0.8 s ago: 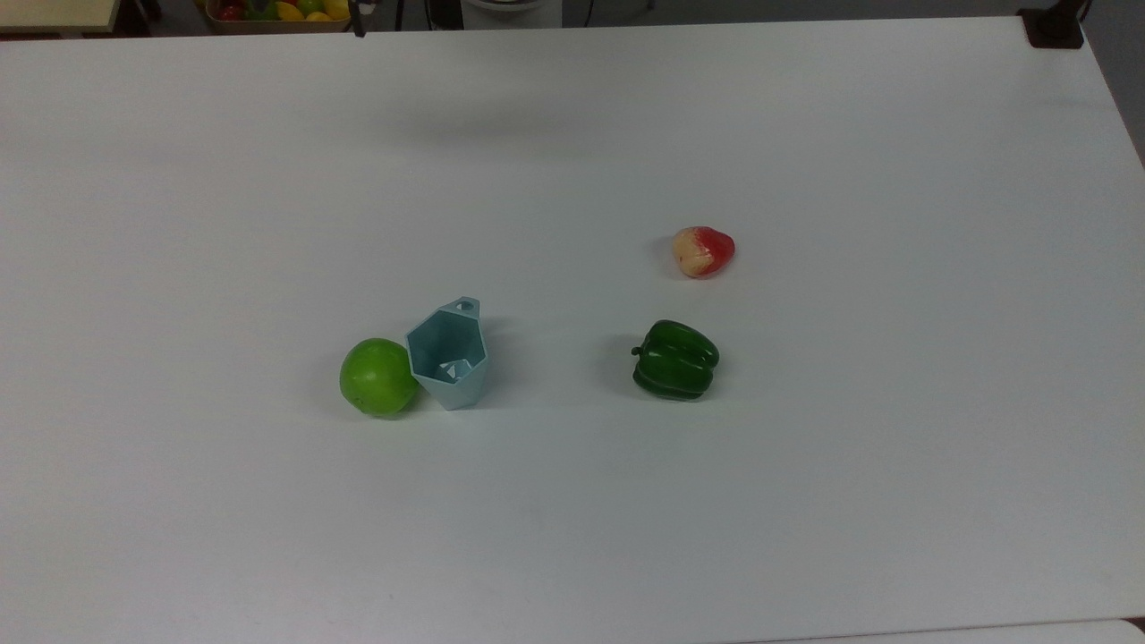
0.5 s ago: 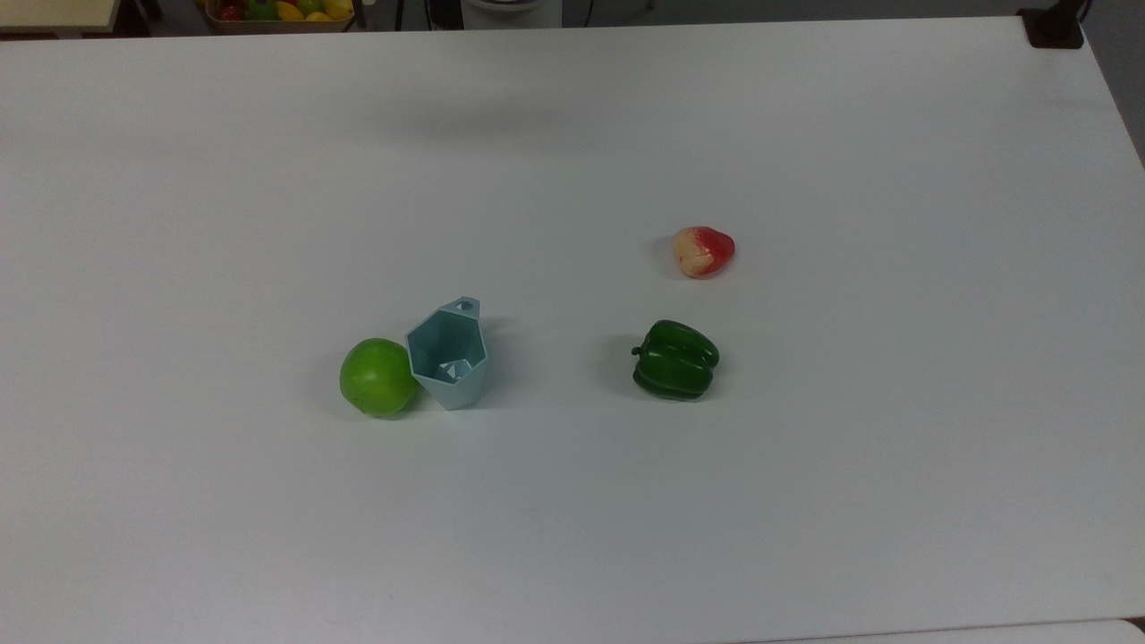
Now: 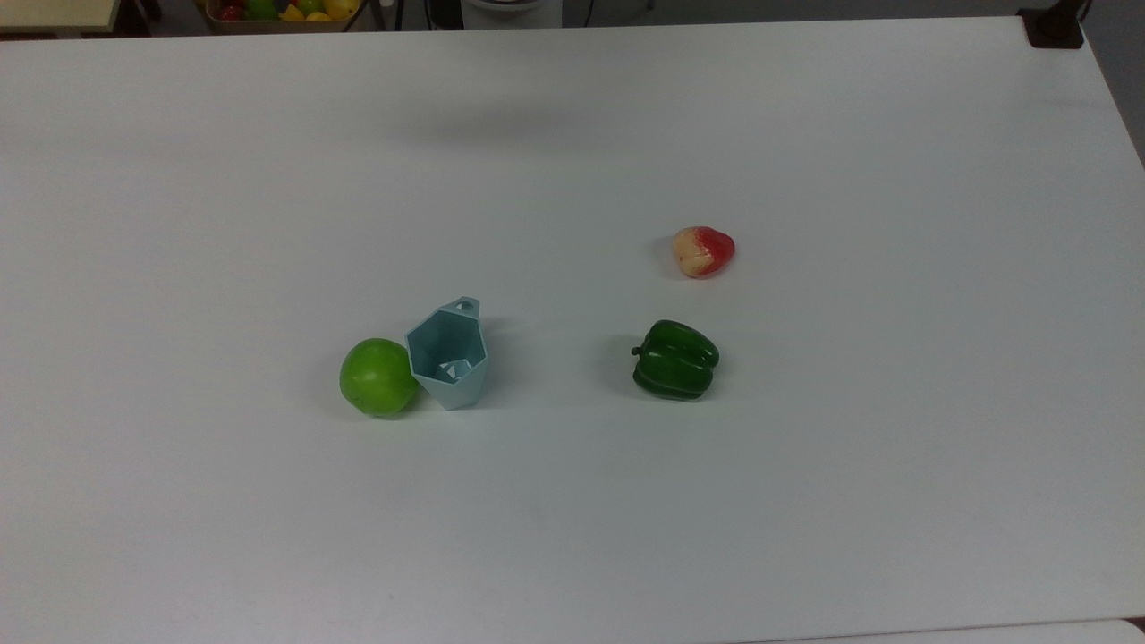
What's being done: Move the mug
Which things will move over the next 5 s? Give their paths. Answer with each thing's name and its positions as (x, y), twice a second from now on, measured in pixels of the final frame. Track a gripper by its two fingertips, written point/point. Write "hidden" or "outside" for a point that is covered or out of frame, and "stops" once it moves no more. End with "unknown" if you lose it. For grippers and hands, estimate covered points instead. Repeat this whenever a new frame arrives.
light blue hexagonal mug: (449, 356) (449, 356) (449, 356) (449, 356) (449, 356) (449, 356) (448, 355) (442, 355) (439, 357) (437, 328) (446, 246)
gripper: (291, 15)/(381, 29) (318, 86)/(407, 98) (340, 141)/(426, 152) (398, 235)/(478, 244) (417, 282)/(492, 300) (419, 296)/(493, 314) (433, 306)/(483, 318) (448, 313)/(474, 319) (451, 314)/(471, 319) (446, 294)/(467, 299) (459, 192)/(479, 196)

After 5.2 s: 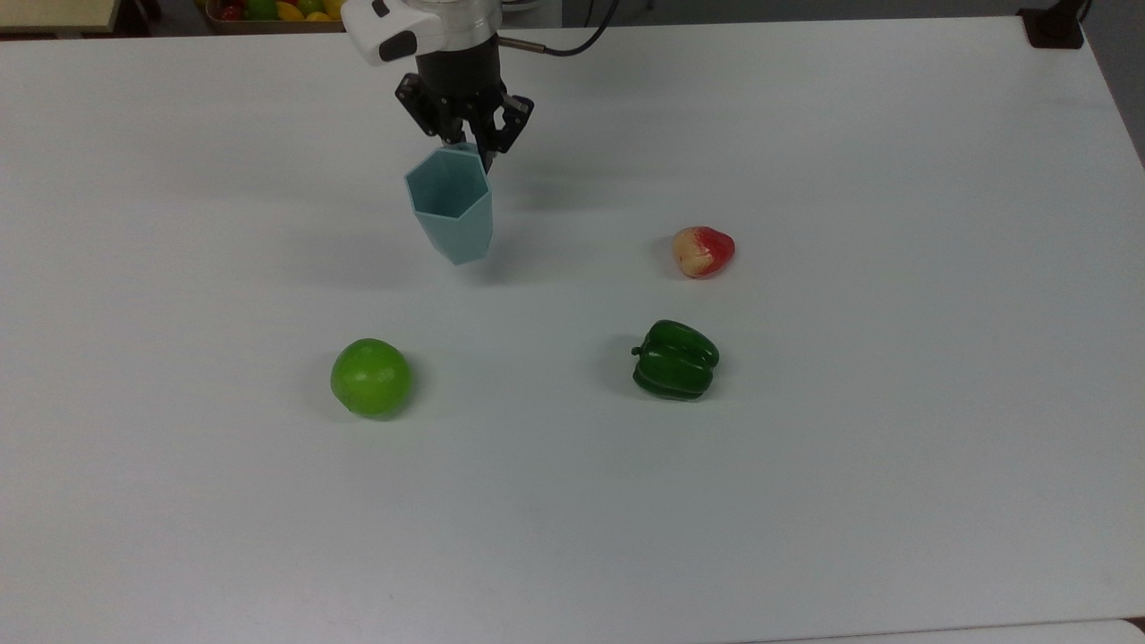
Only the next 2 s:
light blue hexagonal mug: (453, 204) (464, 192) (490, 206) stops
gripper: (465, 164)/(485, 168) (475, 151)/(494, 155) (497, 166)/(516, 169) (498, 167)/(523, 172) (471, 138)/(541, 150)

